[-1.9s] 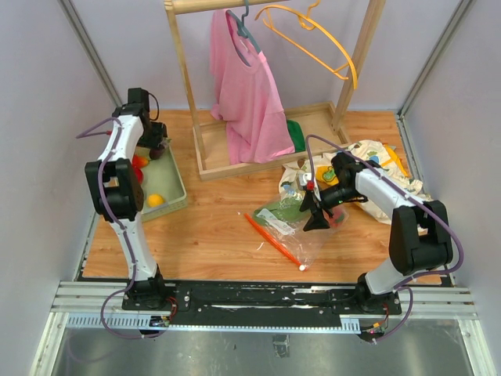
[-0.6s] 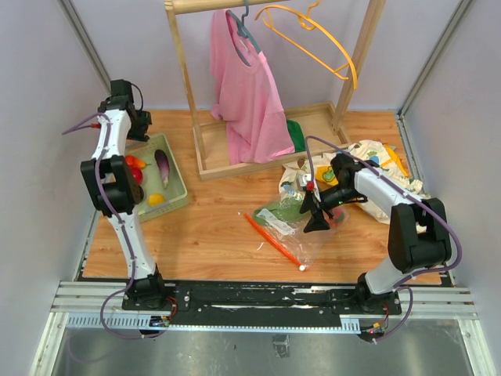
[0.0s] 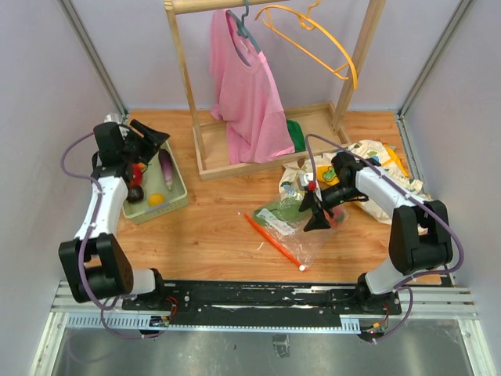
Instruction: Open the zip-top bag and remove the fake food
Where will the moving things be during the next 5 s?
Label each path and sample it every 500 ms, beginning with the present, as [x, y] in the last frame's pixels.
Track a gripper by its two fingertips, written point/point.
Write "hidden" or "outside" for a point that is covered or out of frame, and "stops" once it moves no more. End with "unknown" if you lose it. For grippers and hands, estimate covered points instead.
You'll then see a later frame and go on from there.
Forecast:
red toy tomato: [335, 216] [335, 216] [334, 216] [333, 216] [331, 216] [331, 217] [328, 221] [325, 225] [326, 225] hidden hidden
robot's left gripper: [160, 147]/[167, 135] [217, 170]/[228, 171] [190, 183]/[209, 189] [226, 212]/[234, 214] [250, 237]/[258, 239] [255, 245]/[261, 247] [263, 241]/[269, 243] [271, 236]/[274, 238] [255, 244]/[262, 245] [218, 227]/[229, 223] [185, 231]/[202, 219]
robot's right gripper: [304, 229]/[299, 211] [307, 227]/[299, 207] [313, 227]/[302, 207] [318, 235]/[306, 219] [345, 220]/[337, 204] [346, 221]/[338, 207] [342, 220]/[339, 217] [343, 224]/[338, 215] [308, 239]/[302, 221] [267, 246]/[273, 228] [260, 241]/[272, 220]

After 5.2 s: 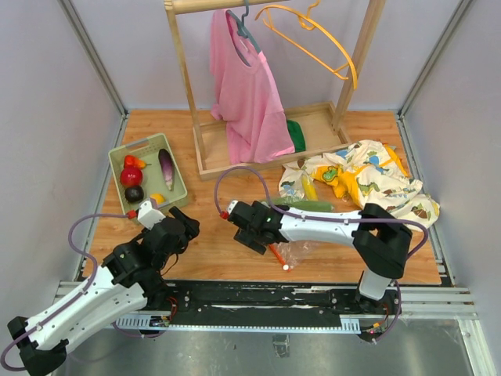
green leafy toy vegetable: [293, 208] [293, 208] [288, 206] [284, 208] [282, 209] [288, 213] [293, 218] [299, 222] stops
yellow toy banana: [309, 190] [308, 190] hidden hidden hidden hidden [313, 215] [319, 221] [321, 224] [318, 227] [318, 228]
red toy tomato: hidden hidden [324, 225] [319, 231] [317, 232] [313, 235] [299, 247] [299, 251] [297, 252] [298, 253] [301, 256]
robot's left gripper: [180, 233]/[196, 221] [187, 231]/[202, 219] [227, 233]/[236, 225] [254, 216]/[258, 211] [263, 222]/[266, 218] [271, 220]/[276, 211] [279, 217]/[285, 206] [293, 212]/[293, 211] [293, 213]/[293, 213] [292, 216]/[294, 213] [295, 220]/[301, 213]
robot's right gripper: [261, 242]/[273, 221] [274, 232]/[275, 228] [274, 217]/[275, 217] [270, 216]/[271, 215] [269, 216]/[270, 215] [265, 213]/[266, 213] [258, 212]/[259, 212] [265, 206]/[266, 206] [293, 206]/[300, 192] [312, 225]/[313, 223] [306, 221]/[307, 220]

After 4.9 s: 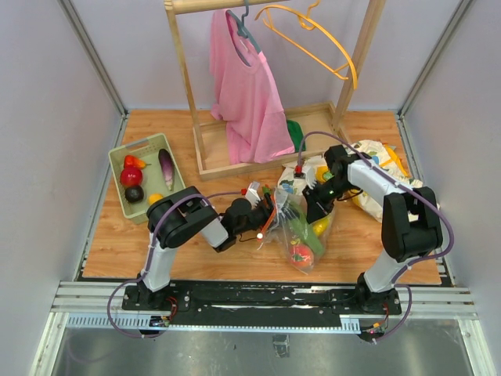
clear zip-top bag with orange zipper: [297, 226] [297, 227] [296, 227] [295, 226] [288, 220] [272, 218] [269, 217] [268, 215] [267, 212] [270, 207] [273, 202]
green leafy toy vegetable: [300, 224] [298, 224] [294, 223] [288, 220] [274, 210] [252, 207] [250, 204] [252, 202] [245, 197] [224, 184] [201, 170]
yellow toy banana: [318, 228] [317, 231] [316, 232] [312, 232] [302, 225] [286, 220] [283, 221] [281, 223] [281, 221] [284, 216] [289, 211]
red toy tomato: [301, 255] [296, 259] [290, 259] [286, 257] [277, 243] [266, 243] [260, 244] [258, 244] [258, 241] [261, 236] [264, 228]
robot's left gripper: [294, 220]/[299, 214] [299, 218]/[299, 218] [296, 217]/[297, 217] [293, 217]/[294, 216] [278, 206]/[278, 206] [255, 201]/[256, 200] [260, 201]/[261, 201] [260, 204]/[260, 204] [261, 203]/[262, 203] [240, 191]/[241, 191] [210, 176]/[211, 176]
robot's right gripper: [307, 222]/[308, 221] [306, 217]/[307, 214] [315, 212]/[319, 198] [313, 214]/[314, 214] [318, 202]/[318, 202] [322, 195]/[322, 195] [307, 203]/[310, 181] [296, 214]/[288, 192] [284, 208]/[284, 207] [289, 206]/[289, 205] [295, 199]/[295, 198]

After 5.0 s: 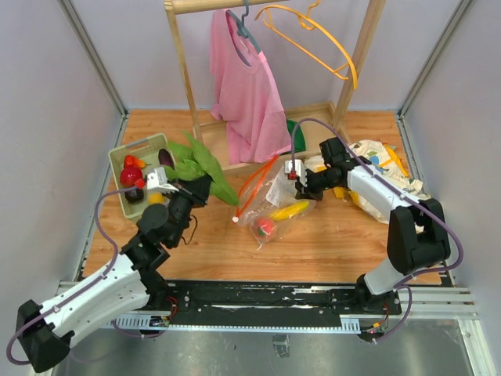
green leafy toy vegetable: [200, 168] [167, 153] [155, 158] [159, 158] stops
robot's left gripper: [208, 173]/[209, 173] [170, 155]/[171, 155] [151, 158]/[152, 157] [153, 153]/[154, 153] [159, 167]/[170, 160] [143, 158]/[161, 148] [157, 144]/[169, 140] [245, 181]/[248, 182] [250, 185]/[253, 186] [241, 179]/[243, 179] [256, 192]/[256, 192]

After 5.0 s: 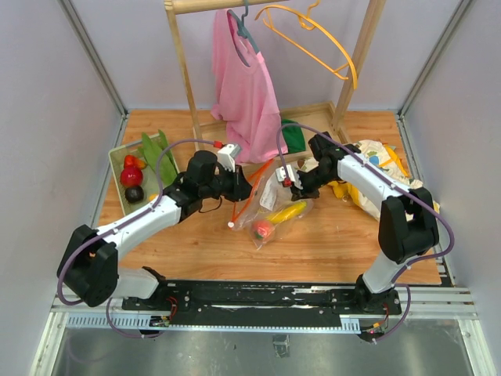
clear zip-top bag with orange zipper: [270, 204] [269, 207] [264, 217] stops
yellow toy banana: [286, 213] [287, 211] [276, 221] [276, 220] [276, 221] stops
red toy tomato: [262, 230] [269, 236] [268, 244] stops
robot's left gripper: [256, 192]/[257, 192] [258, 211]/[258, 211] [249, 222]/[250, 222] [247, 220]/[249, 220] [246, 216]/[249, 218] [254, 222]/[256, 224] [248, 219]/[256, 219] [246, 217]/[256, 216] [255, 219]/[263, 218] [261, 222]/[267, 222] [265, 219]/[266, 220]
robot's right gripper: [292, 200]/[292, 200] [289, 199]/[289, 198] [280, 206]/[274, 192] [286, 201]/[282, 172] [290, 232]/[277, 206] [286, 226]/[276, 209] [283, 227]/[276, 216] stops

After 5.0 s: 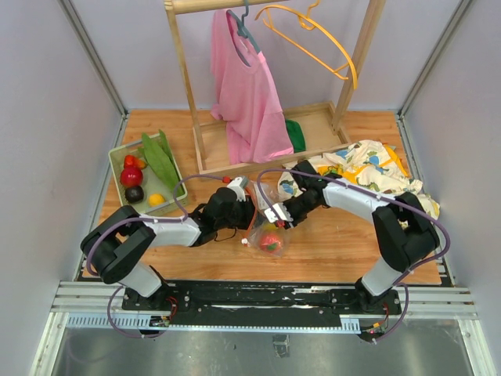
clear zip-top bag with orange zipper: [265, 220] [270, 221] [268, 222] [267, 222] [268, 222] [270, 222] [274, 219] [282, 209] stops
yellow toy banana: [272, 222] [279, 220] [279, 217] [277, 212] [279, 209] [280, 208] [278, 210] [264, 214] [236, 202] [199, 181] [171, 169]
red toy tomato: [271, 242] [279, 247] [280, 248] [283, 245] [286, 243] [289, 243] [292, 237] [297, 229] [301, 228] stops
robot's left gripper: [265, 220]/[266, 220] [266, 219]/[267, 219] [262, 220]/[263, 220] [259, 218]/[260, 217] [260, 214]/[261, 214] [263, 214]/[263, 213] [263, 216]/[264, 215] [252, 217]/[254, 217] [225, 206]/[227, 205] [186, 186]/[189, 186] [157, 175]/[160, 175]
robot's right gripper: [281, 225]/[277, 219] [292, 226]/[286, 213] [299, 227]/[295, 211] [303, 213]/[304, 202] [299, 216]/[305, 205] [293, 216]/[302, 215] [293, 213]/[293, 213] [304, 206]/[304, 206] stops

